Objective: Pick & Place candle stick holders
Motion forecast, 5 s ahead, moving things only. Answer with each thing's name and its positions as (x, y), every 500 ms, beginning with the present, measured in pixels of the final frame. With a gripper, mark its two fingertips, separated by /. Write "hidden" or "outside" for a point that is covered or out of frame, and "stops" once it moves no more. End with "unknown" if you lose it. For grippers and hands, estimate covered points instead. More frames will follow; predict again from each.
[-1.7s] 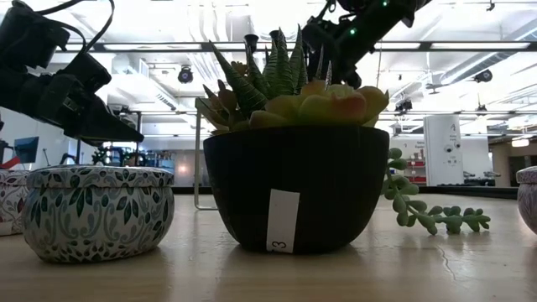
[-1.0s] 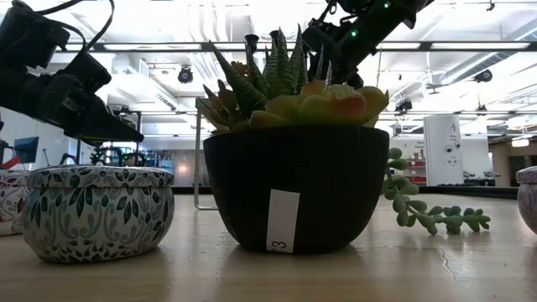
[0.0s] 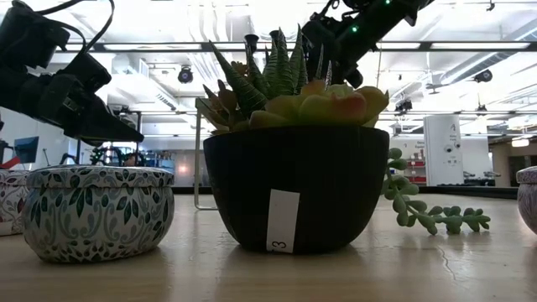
robot's right gripper: (293, 90)/(303, 96) (293, 73)/(304, 81) outside outside outside outside outside outside outside outside outside

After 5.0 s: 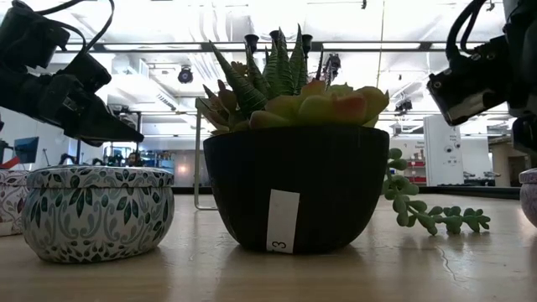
purple patterned candle tin: (535, 201) (535, 199) (497, 80) (374, 42) (348, 72) (339, 83) stops
robot's right gripper: outside outside (512, 85)/(518, 120) (352, 39)/(381, 72) (324, 77)/(355, 96) (313, 91)/(345, 108) (297, 85)/(333, 106) (291, 55)/(324, 79) outside outside outside

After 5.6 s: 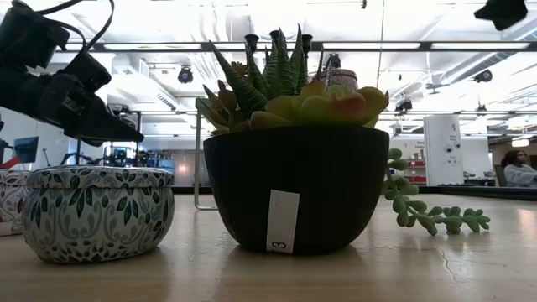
robot's left gripper: (140, 140)/(140, 139) (140, 140)/(140, 139) (142, 139)/(142, 139) (146, 119)/(146, 118) outside outside outside outside outside outside (38, 99)/outside
robot's right gripper: outside/(475, 12) outside/(487, 26) stops

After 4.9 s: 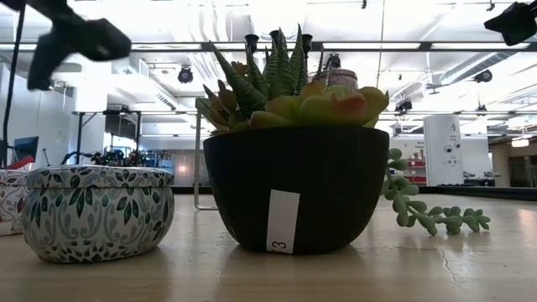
red and white floral candle tin: (10, 202) (10, 202) (10, 200) (23, 197) (19, 204) (19, 204) (20, 204) (46, 205) (57, 206) stops
robot's left gripper: (31, 86)/outside (64, 143)/outside (82, 185)/outside (57, 230)/outside (86, 207)/outside (109, 200)/outside (102, 213)/outside (92, 224)/(7, 231) (97, 221)/outside (142, 184)/(4, 193) (136, 195)/outside

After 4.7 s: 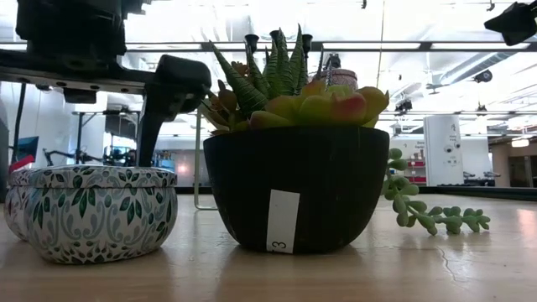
red and white floral candle tin: (57, 206) (57, 206) (58, 206) (65, 206) (71, 206) hidden hidden hidden hidden hidden hidden
robot's left gripper: (142, 184)/(2, 195) (140, 194)/outside (136, 206)/outside (131, 223)/outside (142, 216)/(26, 240) (135, 219)/(48, 238) (160, 205)/(54, 230) (161, 206)/(62, 229) (161, 214)/(63, 235) (158, 219)/(74, 234) (159, 220)/(72, 236)

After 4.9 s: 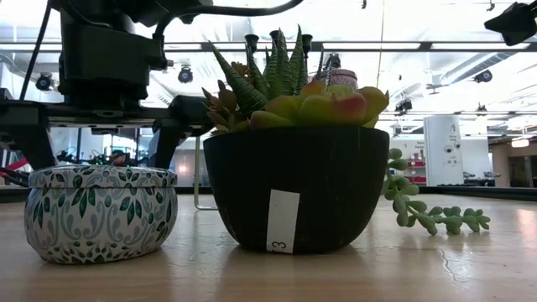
red and white floral candle tin: hidden hidden hidden hidden hidden (121, 150) (170, 67) (228, 43) (243, 57) (258, 70) (270, 81)
robot's left gripper: (157, 220)/(73, 235) (153, 221)/(63, 236) (150, 219)/(61, 233) (155, 219)/(75, 232) (151, 212)/(72, 221) (152, 175)/(80, 172) (192, 90)/(138, 75) (242, 71)/(217, 60) (279, 87)/(262, 80) (279, 107)/(264, 105) (288, 105)/(274, 106)

